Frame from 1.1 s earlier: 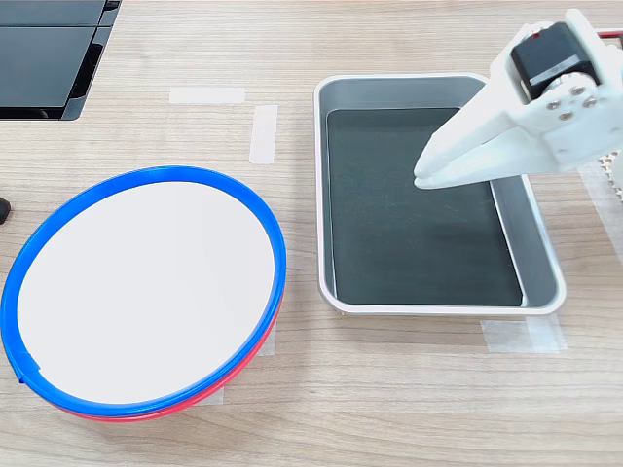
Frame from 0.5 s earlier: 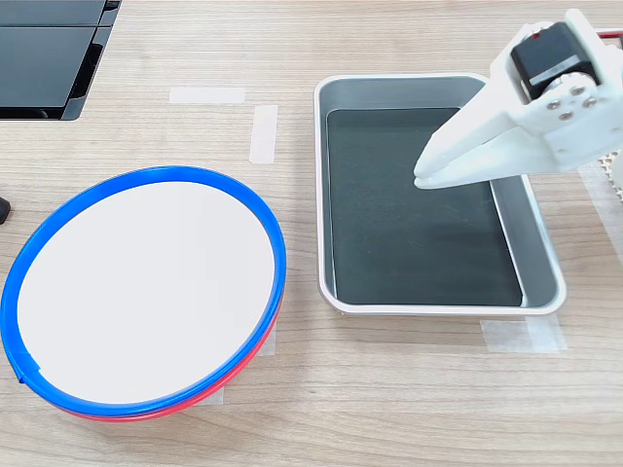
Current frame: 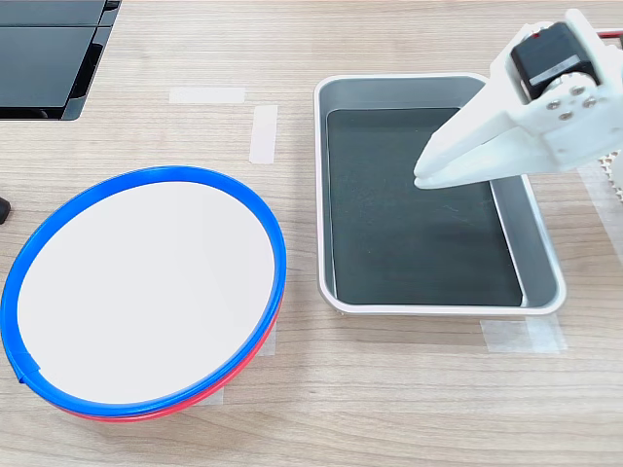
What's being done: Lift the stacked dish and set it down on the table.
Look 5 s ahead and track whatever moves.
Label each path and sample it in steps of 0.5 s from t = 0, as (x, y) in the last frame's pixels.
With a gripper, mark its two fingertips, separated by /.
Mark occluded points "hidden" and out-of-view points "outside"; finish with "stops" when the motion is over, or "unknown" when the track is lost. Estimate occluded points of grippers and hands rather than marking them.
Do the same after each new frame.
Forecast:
white dish with blue rim: (144, 290) (144, 290) (144, 290) (144, 290) (144, 290) (144, 290) (136, 288) (124, 285) (113, 282) (106, 279) (106, 239)
gripper: (411, 134)/(411, 135) (411, 134)/(411, 135) (402, 117)/(402, 118) (293, 148)/(327, 152) (276, 228)/(298, 222) (262, 254)/(286, 246) (266, 239)/(292, 230) (236, 230)/(262, 224) (212, 246)/(239, 240) (207, 241)/(210, 240) (199, 198)/(200, 198)

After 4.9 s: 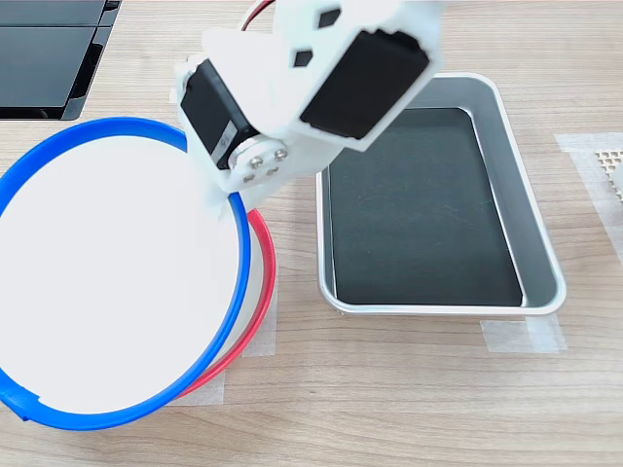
white dish with blue rim: (108, 273) (96, 104) (119, 57) (152, 41) (170, 70) (169, 83) (174, 90) (178, 96) stops
gripper: (202, 207)/(203, 207) (187, 89)/(188, 90) (222, 11)/(223, 12) (226, 49)/(226, 50) (238, 76)/(239, 76) (236, 85)/(237, 86) (244, 98)/(260, 107) (270, 104)/(289, 111) (298, 17)/(300, 19) (388, 100)/(389, 100) (410, 125)/(410, 126)

